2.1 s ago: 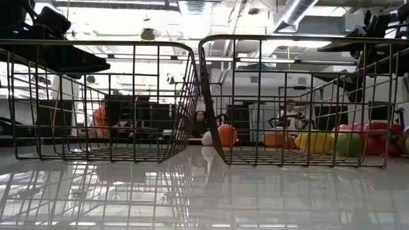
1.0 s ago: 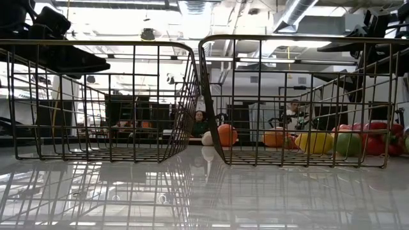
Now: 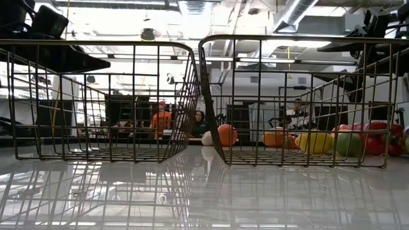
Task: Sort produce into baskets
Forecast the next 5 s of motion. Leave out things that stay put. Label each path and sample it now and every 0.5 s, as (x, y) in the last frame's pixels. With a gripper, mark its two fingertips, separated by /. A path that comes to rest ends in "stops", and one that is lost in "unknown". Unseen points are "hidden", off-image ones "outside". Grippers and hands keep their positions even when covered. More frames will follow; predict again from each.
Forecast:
robot's left gripper: (110, 66)/(106, 65) (110, 62)/(107, 60) (100, 24)/(96, 7) (100, 41)/(98, 25) (101, 52)/(101, 38) (150, 66)/(155, 54) (188, 87)/(194, 78) (202, 104)/(209, 100) (198, 125)/(201, 126) (202, 126)/(204, 129) (202, 131)/(204, 135)
robot's right gripper: (317, 55)/(314, 81) (317, 55)/(314, 81) (321, 26)/(314, 55) (327, 16)/(316, 48) (314, 38)/(311, 64) (306, 53)/(315, 74) (298, 61)/(307, 80) (298, 61)/(307, 80) (298, 63)/(308, 81) stops

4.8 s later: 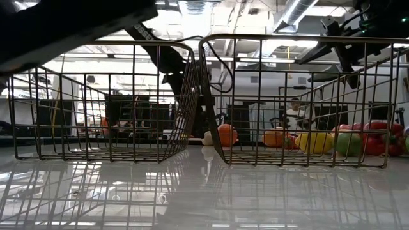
white garlic bulb: (210, 139) (210, 139) (210, 139) (209, 139) (207, 137) (201, 120) (190, 83) (178, 55) (150, 121) (145, 138) (146, 138)
robot's left gripper: (201, 133)/(203, 137) (202, 135)/(203, 140) (202, 136)/(203, 139) (202, 139)/(202, 139) (199, 136)/(199, 136) (199, 122)/(199, 122) (199, 95)/(199, 95) (182, 56)/(182, 56) (161, 55)/(161, 52) (202, 81)/(205, 78) (219, 105)/(224, 103)

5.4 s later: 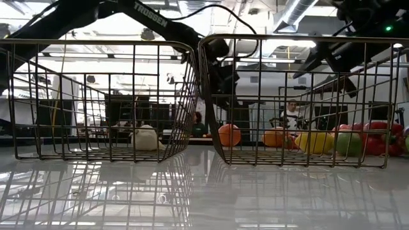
orange: (229, 135) (229, 135) (229, 135) (230, 135) (230, 135) (222, 135) stops
robot's left gripper: (229, 109)/(238, 107) (227, 109)/(239, 110) (226, 119)/(238, 120) (222, 124)/(235, 123) (220, 109)/(230, 104) (214, 85)/(220, 78) (170, 59)/(175, 52) (145, 41)/(144, 31) (134, 44)/(135, 38) (128, 40)/(128, 37) (132, 1)/outside
robot's right gripper: (292, 79)/(306, 95) (288, 79)/(302, 96) (288, 78)/(301, 95) (286, 74)/(298, 91) (276, 61)/(287, 78) (265, 54)/(274, 71) (247, 58)/(257, 72) (227, 58)/(239, 70) (226, 100)/(238, 108) (224, 109)/(237, 115) (218, 108)/(231, 114)

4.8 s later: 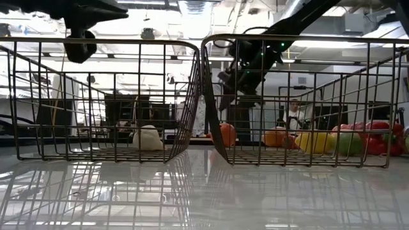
orange: (223, 135) (223, 135) (223, 135) (222, 135) (219, 132) (222, 114) (235, 81) (258, 55) (316, 121) (323, 132) (324, 132)
robot's left gripper: (128, 14)/(128, 12) (132, 4)/(133, 1) (128, 20)/(136, 1) (128, 22)/(137, 2) (128, 22)/(136, 2) (129, 30)/(139, 14) (132, 52)/(140, 45) (143, 44)/(150, 38) (146, 47)/(155, 39) (151, 39)/(160, 27) (151, 40)/(161, 28)
robot's right gripper: (219, 110)/(232, 116) (213, 114)/(225, 119) (216, 119)/(227, 121) (216, 130)/(228, 132) (217, 130)/(226, 134) (218, 107)/(226, 115) (224, 56)/(233, 70) (248, 40)/(262, 55) (305, 4)/(314, 32) outside outside

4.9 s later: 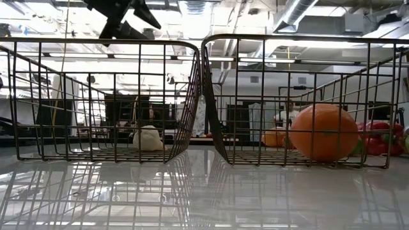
sweet potato: hidden hidden hidden (345, 4) (262, 11) (164, 62) (95, 139) (91, 141) stops
robot's left gripper: (150, 40)/(160, 28) (152, 39)/(161, 27) (151, 33)/(160, 19) (155, 25)/(162, 9) (157, 11)/outside (152, 6)/outside (148, 11)/outside (148, 13)/outside (147, 15)/(151, 0) (146, 16)/(151, 1) (144, 20)/(150, 6)
robot's right gripper: outside outside outside outside outside/(232, 19) (161, 21)/(170, 46) (231, 40)/(243, 55) (305, 72)/(318, 79) (319, 94)/(329, 96) (310, 116)/(313, 121) (312, 134)/(310, 140)

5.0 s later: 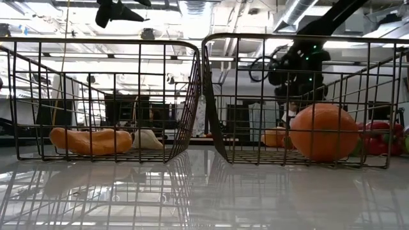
white garlic bulb: (146, 139) (126, 139) stops
orange: (325, 132) (330, 132) (329, 132) (329, 132) (329, 132) (329, 132) (329, 132) (335, 132) (330, 132) stops
yellow lemon: hidden hidden hidden (291, 57) (291, 33) (282, 26) (277, 40) (273, 139) (265, 139) stops
robot's left gripper: (144, 20)/(150, 6) (142, 22)/(149, 9) (139, 47)/(148, 37) (145, 90)/(153, 81) (168, 87)/(174, 74) (176, 76)/(180, 59) (175, 70)/(179, 52) (163, 53)/(162, 25) (144, 46)/(145, 14) (144, 41)/(147, 12) (152, 1)/outside
robot's right gripper: (312, 134)/(310, 140) (314, 141)/(312, 145) (308, 115)/(310, 121) (279, 51)/(282, 64) (279, 25)/(282, 44) (269, 17)/(273, 39) (264, 30)/(269, 55) (264, 37)/(270, 64) (287, 58)/(293, 72) (324, 83)/(333, 92) (329, 115)/(330, 122)

